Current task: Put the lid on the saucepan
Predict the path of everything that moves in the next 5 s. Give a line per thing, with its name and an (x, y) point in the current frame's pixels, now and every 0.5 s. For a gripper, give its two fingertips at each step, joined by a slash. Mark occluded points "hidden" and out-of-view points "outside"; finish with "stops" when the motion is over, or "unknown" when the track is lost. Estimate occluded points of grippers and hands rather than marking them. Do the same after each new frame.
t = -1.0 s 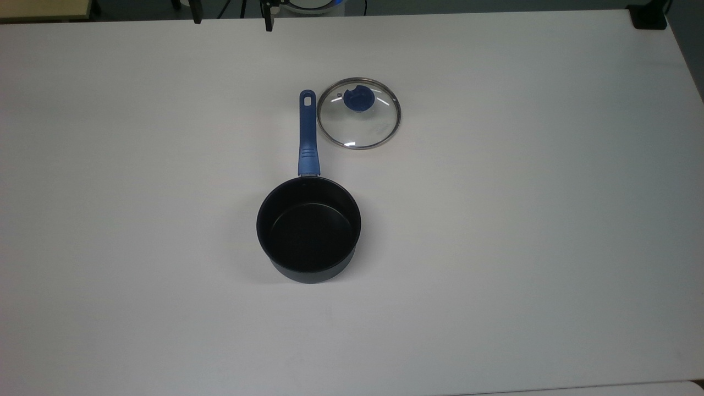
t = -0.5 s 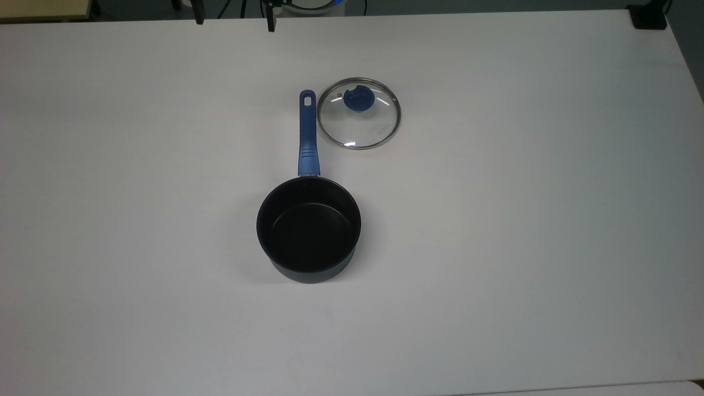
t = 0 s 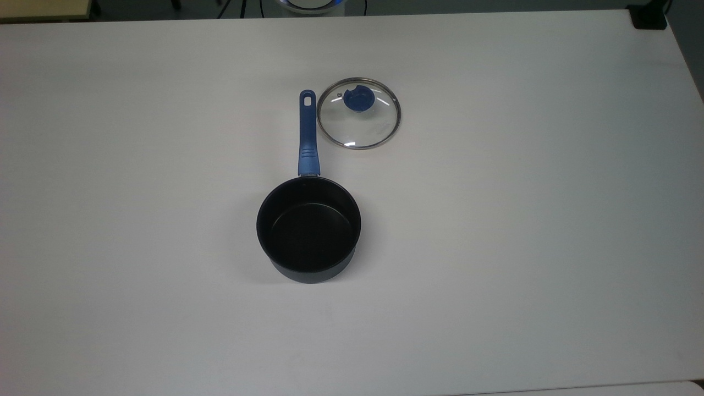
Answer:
glass lid with blue knob: (359, 112) (359, 112) (359, 112) (359, 112) (362, 110) (391, 88) (359, 101) (300, 171) (306, 203) (308, 215) (308, 222)
gripper: (223, 4)/outside (311, 15)/(360, 7) (353, 84)/(397, 81) (340, 100)/(381, 98) (345, 108)/(374, 105) (378, 80)/(408, 76) (335, 86)/(375, 86) (275, 151)/(315, 157) (290, 189)/(326, 199) (291, 196)/(327, 208) (294, 198)/(331, 211)

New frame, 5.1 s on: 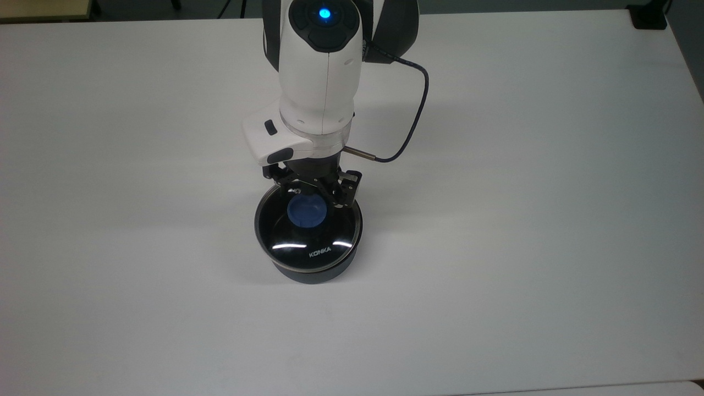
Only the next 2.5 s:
gripper: (291, 197)/(333, 211) (284, 189)/(335, 208) (251, 74)/(306, 98) outside/(304, 13) (212, 14)/(275, 21) (208, 15)/(271, 21)

